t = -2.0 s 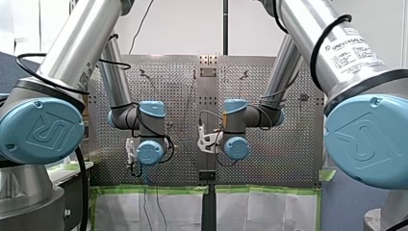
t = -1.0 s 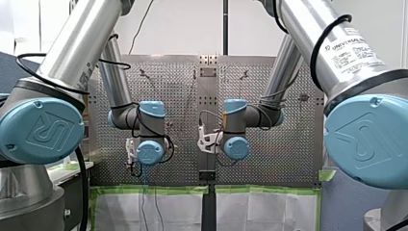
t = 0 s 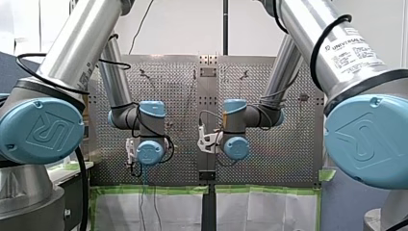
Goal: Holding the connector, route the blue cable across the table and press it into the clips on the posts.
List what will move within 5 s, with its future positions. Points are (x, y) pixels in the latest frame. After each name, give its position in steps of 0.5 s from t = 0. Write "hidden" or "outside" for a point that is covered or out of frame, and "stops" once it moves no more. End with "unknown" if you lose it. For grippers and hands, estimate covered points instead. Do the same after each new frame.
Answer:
blue cable: (154, 185) (154, 185) (154, 185) (155, 185) (153, 184) (149, 181) (149, 177) (149, 170) (145, 160) (140, 151) (137, 146)
robot's left gripper: (166, 140) (166, 140) (166, 139) (166, 139) (163, 141) (157, 137) (162, 137) (162, 117) (153, 105) (142, 91) (138, 75)
robot's right gripper: (218, 138) (218, 138) (218, 138) (218, 138) (219, 145) (221, 158) (210, 147) (200, 116) (193, 91) (191, 87) (184, 87)

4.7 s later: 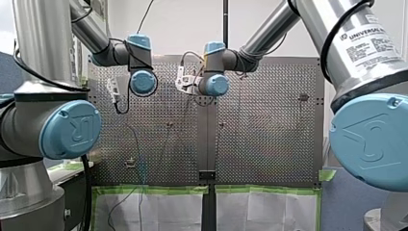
blue cable: (139, 148) (136, 145) (132, 141) stops
robot's left gripper: (140, 82) (139, 77) (136, 69) (129, 66) (131, 68) (130, 70) (130, 66) (132, 72) (133, 74) stops
robot's right gripper: (188, 89) (182, 83) (177, 75) (175, 69) (172, 72) (172, 74) (172, 74) (172, 74) (172, 77) (173, 77) (174, 72)

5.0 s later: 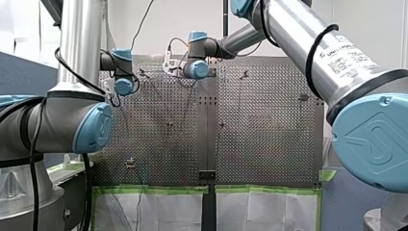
blue cable: (130, 140) (131, 140) (131, 140) (135, 141) (138, 141) stops
robot's left gripper: (131, 76) (129, 77) (129, 81) (130, 87) (132, 88) (134, 84) (138, 76) (150, 65) (162, 62) (161, 76) (160, 82)
robot's right gripper: (174, 72) (178, 69) (175, 75) (179, 90) (185, 95) (191, 99) (192, 100) (193, 100) (196, 100) (199, 100) (200, 100)

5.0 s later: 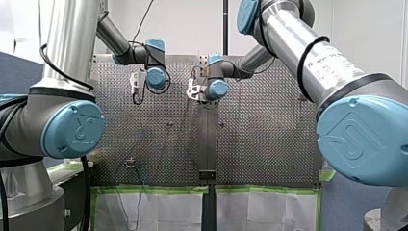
robot's left gripper: (160, 82) (158, 77) (159, 75) (159, 75) (157, 80) (156, 90) (154, 109) (154, 119) (154, 130) (158, 130) (157, 125)
robot's right gripper: (200, 100) (200, 100) (199, 100) (199, 100) (199, 100) (199, 112) (196, 119) (193, 121) (194, 120) (197, 120) (199, 120)

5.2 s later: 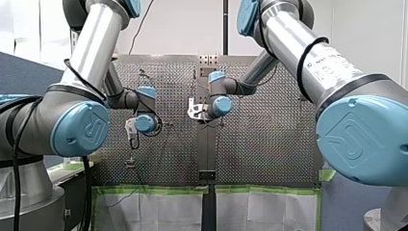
robot's left gripper: (157, 122) (156, 126) (154, 128) (156, 131) (155, 128) (160, 128) (171, 115) (184, 119) (185, 114) (186, 120) (188, 121)
robot's right gripper: (200, 119) (204, 118) (207, 118) (207, 118) (206, 118) (208, 118) (211, 113) (215, 112) stops

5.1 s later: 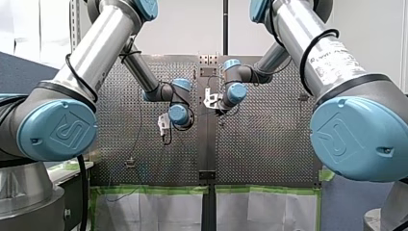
blue cable: (142, 130) (142, 130) (141, 126) (140, 122) (133, 119) (131, 119) (130, 118) (127, 114) stops
robot's left gripper: (188, 121) (186, 121) (186, 110) (185, 95) (183, 79) (184, 69) (183, 72) (182, 77) (179, 75) (181, 78) (184, 82)
robot's right gripper: (217, 112) (217, 111) (217, 99) (219, 82) (219, 65) (217, 66) (216, 67) (221, 71) (225, 74) (226, 74) (226, 81)

